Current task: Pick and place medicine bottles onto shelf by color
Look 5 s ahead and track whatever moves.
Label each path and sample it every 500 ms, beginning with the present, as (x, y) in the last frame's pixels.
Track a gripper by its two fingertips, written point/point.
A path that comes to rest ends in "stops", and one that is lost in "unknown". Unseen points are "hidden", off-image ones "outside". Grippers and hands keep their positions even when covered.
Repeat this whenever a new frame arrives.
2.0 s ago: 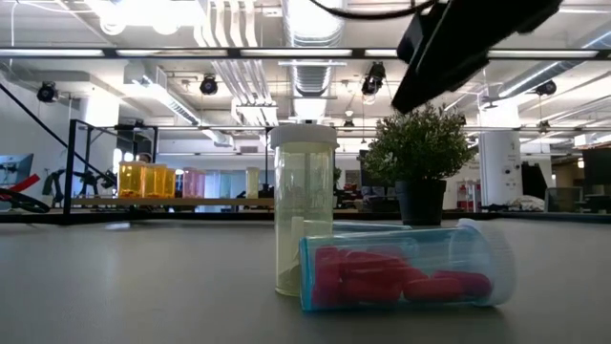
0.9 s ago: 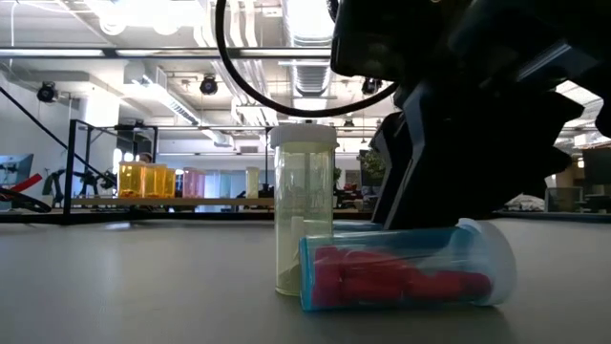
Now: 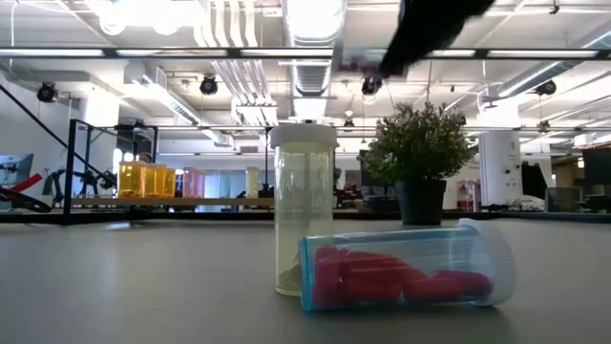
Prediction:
blue pill bottle with red pills: (369, 62) hidden hidden hidden hidden hidden hidden hidden hidden (220, 153) (221, 170)
robot's left gripper: outside outside outside outside outside outside outside outside (277, 47)/(282, 41) (220, 138)/(226, 138) (217, 164)/(223, 165)
robot's right gripper: (373, 87)/(372, 93) outside outside outside outside outside outside outside outside outside/(422, 2) outside/(422, 2)

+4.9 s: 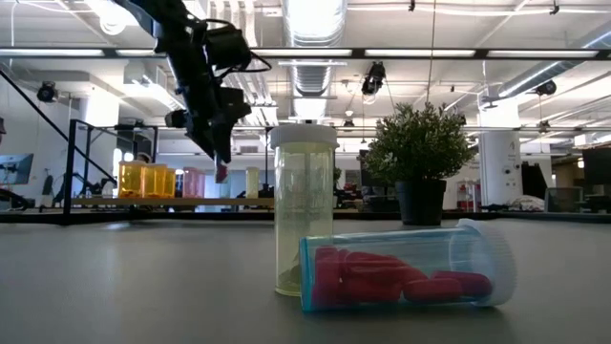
blue pill bottle with red pills: (221, 167) (218, 180) stops
robot's left gripper: (219, 160)/(225, 160) (215, 171)/(222, 171) (217, 177)/(223, 178) (214, 176)/(225, 177) (218, 154)/(230, 154) (220, 117)/(235, 115) (236, 104)/(251, 100) (247, 91)/(263, 83) (285, 36)/(301, 13) (306, 5)/outside (308, 3)/outside
robot's right gripper: outside/(423, 2) outside/(422, 4) outside/(422, 4) outside/(422, 4) outside/(422, 3) outside/(422, 4) outside/(439, 23) outside/(471, 24) outside outside outside

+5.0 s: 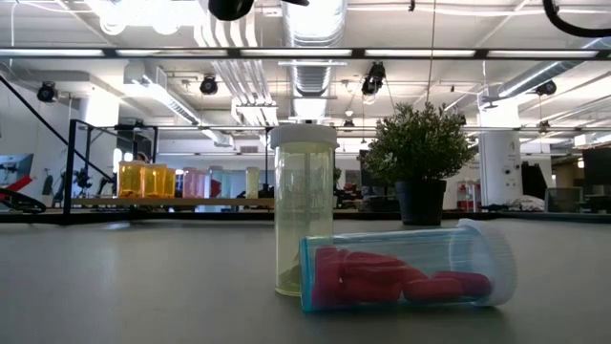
pink pill bottle: hidden hidden hidden hidden hidden hidden hidden hidden (349, 161) hidden (274, 188)
robot's left gripper: (308, 3)/outside (308, 2)/outside (308, 2)/outside (308, 1)/outside (308, 1)/outside (308, 1)/outside outside outside outside outside outside
robot's right gripper: outside outside outside outside outside outside outside (604, 166)/(590, 168) (365, 150)/(371, 155) (310, 155)/(319, 159) (281, 174)/(291, 176)

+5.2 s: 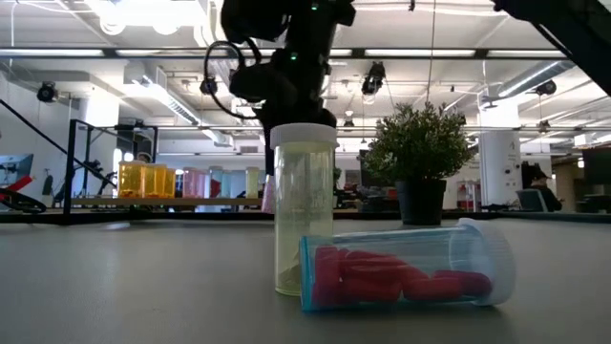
robot's left gripper: outside outside outside outside outside outside (260, 23)/(264, 3) (283, 77)/(287, 68) (287, 146)/(293, 147) (284, 171)/(292, 174) (283, 185)/(291, 187)
robot's right gripper: (266, 181)/(276, 181) (272, 198)/(281, 198) (275, 201)/(285, 200) (271, 200)/(283, 199) (276, 159)/(293, 162) (332, 93)/(340, 97) (392, 87)/(403, 93) (440, 112)/(454, 116) stops

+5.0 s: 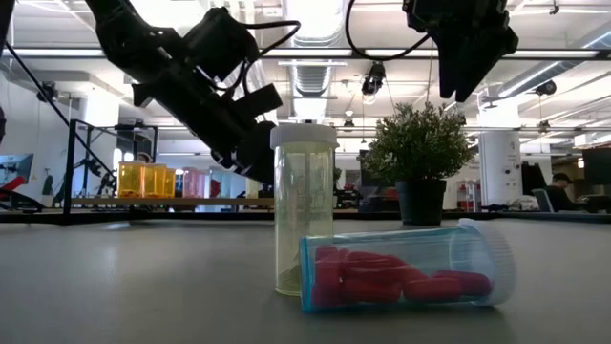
pink pill bottle: hidden hidden hidden hidden hidden (190, 180) (183, 180) (178, 181) stops
robot's left gripper: (283, 185)/(291, 187) (282, 189)/(289, 191) (284, 187)/(288, 188) (249, 161)/(254, 163) (207, 149)/(214, 150) (186, 165)/(194, 166) (178, 168)/(187, 169) (173, 169)/(182, 172) (172, 170)/(181, 172) (170, 173)/(186, 175) (185, 150)/(201, 150)

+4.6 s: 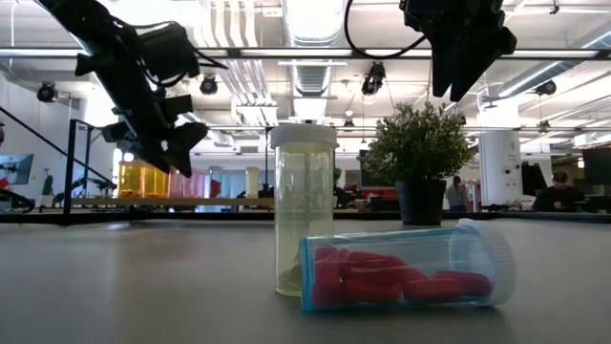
robot's left gripper: (172, 171)/(187, 174) (187, 147)/(203, 147) (212, 122)/(225, 113) (251, 54)/(258, 31) outside outside outside (316, 47)/(296, 1) (308, 148)/(284, 137) (308, 155)/(279, 144) (310, 153)/(294, 146)
robot's right gripper: (429, 112)/(445, 118) (429, 112)/(445, 118) (419, 102)/(430, 112) (415, 56)/(415, 79) outside/(407, 41) outside/(479, 8) outside outside outside outside outside

